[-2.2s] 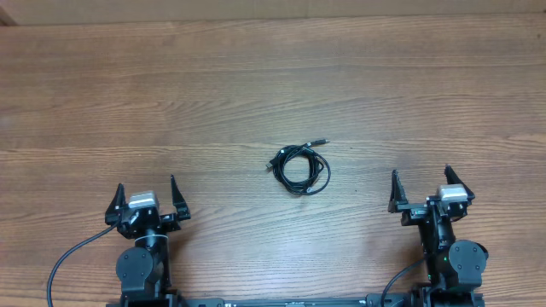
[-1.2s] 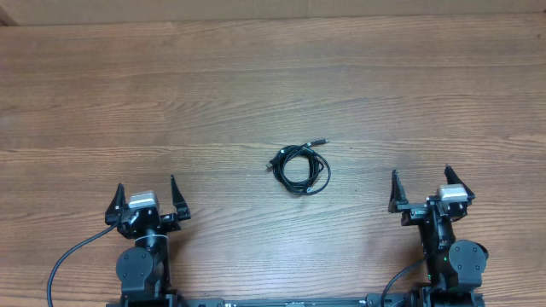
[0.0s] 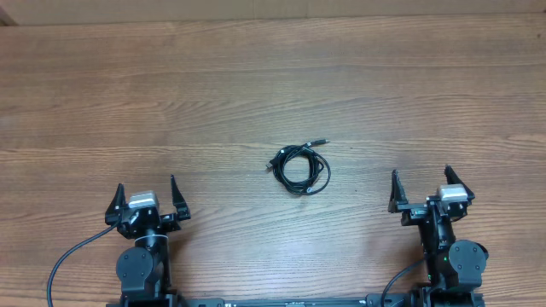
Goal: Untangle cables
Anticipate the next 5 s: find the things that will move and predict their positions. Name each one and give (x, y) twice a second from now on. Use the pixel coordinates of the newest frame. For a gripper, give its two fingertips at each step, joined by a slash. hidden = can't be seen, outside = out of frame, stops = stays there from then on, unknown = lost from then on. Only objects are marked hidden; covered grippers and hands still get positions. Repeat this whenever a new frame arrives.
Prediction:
robot's left gripper: (124, 185)/(171, 177) (124, 185)/(171, 177) (166, 179)/(205, 181) (189, 172)/(219, 203) (170, 178)/(216, 208) (201, 144)/(233, 155) (246, 158)/(292, 175) (260, 122)/(314, 130) (270, 143)/(317, 150) (282, 152)/(322, 163) (280, 177)/(317, 189)

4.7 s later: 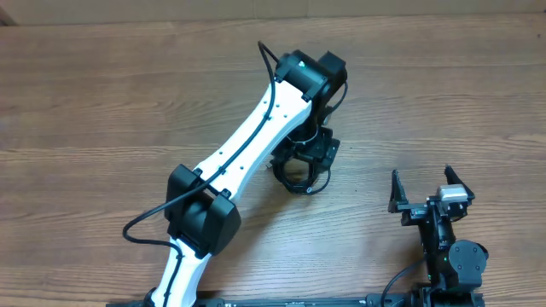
black cable with small plug: (299, 168) (299, 168) (299, 168) (299, 168) (299, 168) (300, 168) (302, 163) (305, 138) (301, 123) (295, 128) (278, 135)
black USB cable: (298, 168) (298, 168) (298, 168) (298, 168) (298, 168) (299, 168) (300, 163) (302, 138) (298, 123) (292, 127) (275, 134)
robot's left gripper: (284, 161)/(322, 171) (289, 179)/(324, 194) (293, 170)/(321, 181) (297, 167)/(318, 177) (296, 167)/(319, 178) (297, 175)/(313, 182) (302, 177)/(304, 178) (311, 126)/(311, 126) (295, 120)/(296, 120) (293, 112)/(293, 112) (277, 130)/(278, 130)

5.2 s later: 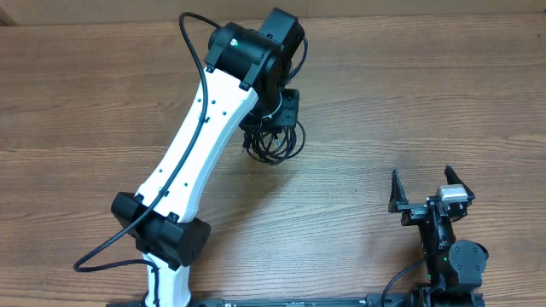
black cable with small plug: (271, 137) (265, 129) (270, 170) (259, 173) (258, 174) (255, 176) (258, 174) stops
black USB cable: (269, 136) (261, 123) (265, 140) (257, 144) (251, 145) (242, 150) (249, 151) (255, 153) stops
robot's left gripper: (278, 127)/(278, 127) (259, 111)/(260, 111) (270, 115)/(270, 115) (265, 125)/(265, 125) (248, 122)/(248, 122) (237, 127)/(241, 127) (237, 138)/(247, 137) (227, 140)/(276, 137) (186, 120)/(240, 108) (155, 125)/(206, 103) (140, 133)/(189, 108)
robot's right gripper: (397, 173)/(446, 168) (397, 173)/(446, 168) (397, 173)/(446, 168) (381, 179)/(422, 168) (361, 215)/(373, 185) (377, 220)/(393, 181) (366, 192)/(383, 168) (367, 192)/(376, 180) (345, 174)/(358, 172) (279, 177)/(324, 173) (271, 160)/(315, 157)

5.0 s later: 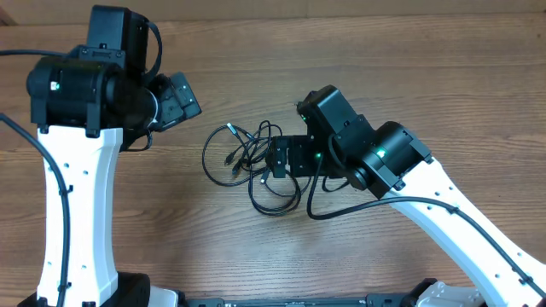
robot's left gripper: (140, 133)/(189, 108) (144, 143)/(192, 120) (154, 145)/(203, 126) (158, 143)/(205, 128) (165, 143)/(207, 130) (157, 143)/(196, 129) (147, 144)/(197, 127) stops
robot's right gripper: (271, 160)/(315, 157) (257, 145)/(300, 143) (257, 135)/(299, 140) (276, 131)/(317, 140) (283, 145)/(321, 153) (277, 135)/(308, 143) (271, 146)/(295, 154) (276, 137)/(300, 147) (279, 138)/(299, 149) (277, 140)/(293, 153) (277, 143)/(289, 154)

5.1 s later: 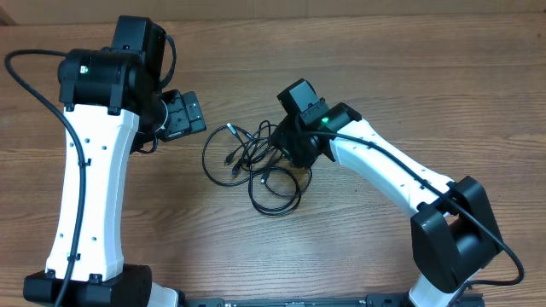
black cable with small plug: (260, 171) (260, 171) (260, 171) (260, 171) (259, 171) (266, 168) (263, 141) (266, 137) (271, 140) (271, 139) (272, 135)
black USB cable: (258, 149) (258, 149) (257, 148) (256, 148) (253, 150) (258, 146) (258, 140) (272, 146) (289, 154) (287, 143) (287, 122)
robot's right gripper: (275, 144)/(288, 155) (277, 145)/(289, 155) (281, 152)/(285, 155) (273, 147)/(293, 160) (268, 159)/(278, 164) (271, 151)/(271, 151) (262, 121)/(262, 121) (287, 122)/(287, 122) (287, 112)/(287, 112) (284, 126)/(284, 126) (306, 87)/(306, 87)

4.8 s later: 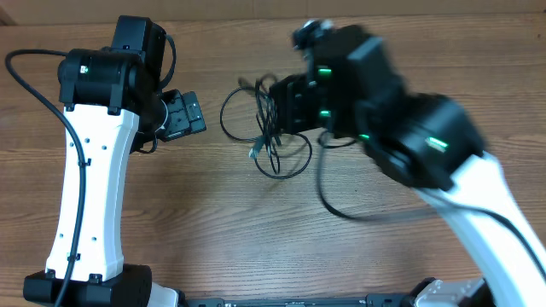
black cable with small plug: (267, 133) (280, 138) (269, 141) (282, 142) (288, 142) (264, 141) (288, 142) (283, 142) stops
black USB cable: (268, 119) (316, 126) (282, 147) (336, 130) (346, 118) (284, 128) (348, 119) (329, 119) (329, 119) (329, 120) (327, 123)
robot's left gripper: (145, 144)/(195, 127) (145, 143)/(195, 127) (145, 143)/(195, 127) (145, 143)/(195, 126) (146, 142)/(196, 125) (146, 142)/(196, 125) (146, 142)/(196, 125) (166, 152)/(214, 141) (204, 175)/(241, 170) (210, 180)/(240, 172) (210, 179)/(236, 171)
robot's right gripper: (279, 93)/(279, 93) (318, 103)/(318, 103) (279, 113)/(279, 113) (354, 104)/(354, 104) (347, 87)/(347, 87) (301, 103)/(301, 103) (351, 90)/(351, 90) (337, 90)/(337, 90) (336, 90)/(336, 90) (330, 90)/(330, 90) (325, 92)/(325, 92)

